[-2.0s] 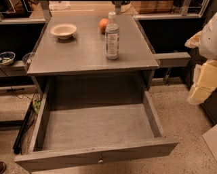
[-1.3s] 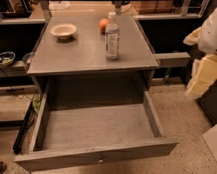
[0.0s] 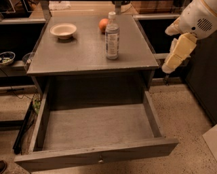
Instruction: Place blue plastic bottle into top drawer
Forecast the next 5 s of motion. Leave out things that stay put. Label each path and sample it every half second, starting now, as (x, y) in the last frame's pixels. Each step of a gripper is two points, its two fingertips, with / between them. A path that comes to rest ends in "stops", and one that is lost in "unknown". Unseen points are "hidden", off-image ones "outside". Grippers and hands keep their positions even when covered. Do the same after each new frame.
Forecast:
robot gripper: (165, 69)/(166, 32) (152, 63)/(154, 26) (138, 58)/(143, 23) (134, 59)/(139, 29) (132, 59)/(137, 32) (129, 59)/(135, 33) (121, 55)/(129, 30) (117, 51)/(125, 27) (116, 49)/(124, 28) (117, 46)/(125, 26) (118, 43)/(127, 25)

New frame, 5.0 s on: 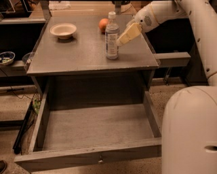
clear plastic bottle with blue label: (112, 37) (112, 37) (112, 37) (111, 37) (109, 37) (104, 40) (103, 40) (103, 43) (103, 44) (105, 36) (111, 29)
robot gripper: (118, 43)/(127, 25) (117, 43)/(126, 27) (111, 42)/(120, 28) (103, 40)/(111, 27) (101, 41)/(109, 28) (100, 41)/(106, 32) (100, 41)/(104, 34) (100, 41)/(103, 35) (99, 41)/(103, 35) (101, 32)/(104, 27) (107, 24)/(110, 20)

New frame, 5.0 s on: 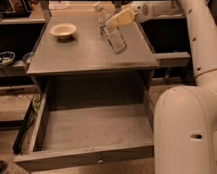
clear plastic bottle with blue label: (111, 29) (120, 24) (125, 22) (127, 22) (129, 22) (134, 23) (143, 24) (148, 26) (150, 30) (150, 34) (151, 38)
robot gripper: (107, 24)/(110, 20) (117, 18)/(119, 14) (122, 16)/(124, 12) (125, 15)/(126, 12) (127, 15)/(128, 12) (132, 15)/(133, 12) (142, 16)/(142, 13) (147, 18)/(147, 15) (150, 21)/(149, 18) (151, 25)/(150, 22) (152, 28)/(151, 25)

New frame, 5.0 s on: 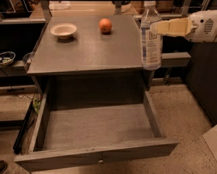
clear plastic bottle with blue label: (151, 38) (148, 47) (146, 54) (144, 60) (142, 66) (134, 66) (127, 67) (125, 70) (121, 79) (119, 81) (114, 84)
robot gripper: (152, 28)/(151, 25) (149, 39)/(148, 36) (146, 46)/(146, 43) (145, 52)/(144, 49) (143, 58)/(142, 54) (134, 60)/(134, 57) (126, 61)/(126, 58) (124, 64)/(124, 61) (118, 74)/(119, 71) (116, 76)/(117, 72) (112, 79)/(113, 75)

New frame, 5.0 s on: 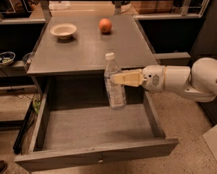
clear plastic bottle with blue label: (114, 84) (112, 84) (111, 85) (106, 84) (105, 85) (105, 88) (104, 89) (103, 89) (103, 87) (104, 87) (104, 94)
robot gripper: (112, 79)/(113, 75) (109, 79)/(111, 75) (107, 81)/(110, 76) (102, 79)/(106, 75) (101, 81)/(106, 77) (101, 84)/(106, 80) (99, 85)/(106, 81) (99, 86)/(108, 81) (98, 85)/(109, 80) (98, 86)/(109, 81) (99, 93)/(111, 88)

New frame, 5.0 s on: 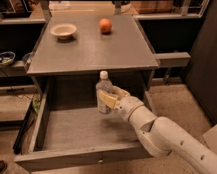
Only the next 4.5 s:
clear plastic bottle with blue label: (104, 94) (106, 98) (109, 101) (112, 104) (117, 110) (116, 110) (114, 111) (115, 114) (116, 115) (116, 112)
robot gripper: (99, 93)/(111, 88) (101, 97)/(113, 91) (104, 100)/(115, 94) (107, 103)/(118, 97) (112, 109)/(123, 103) (111, 109)/(122, 103) (108, 110)/(121, 104) (109, 113)/(122, 107) (110, 114)/(123, 109) (109, 111)/(123, 107)

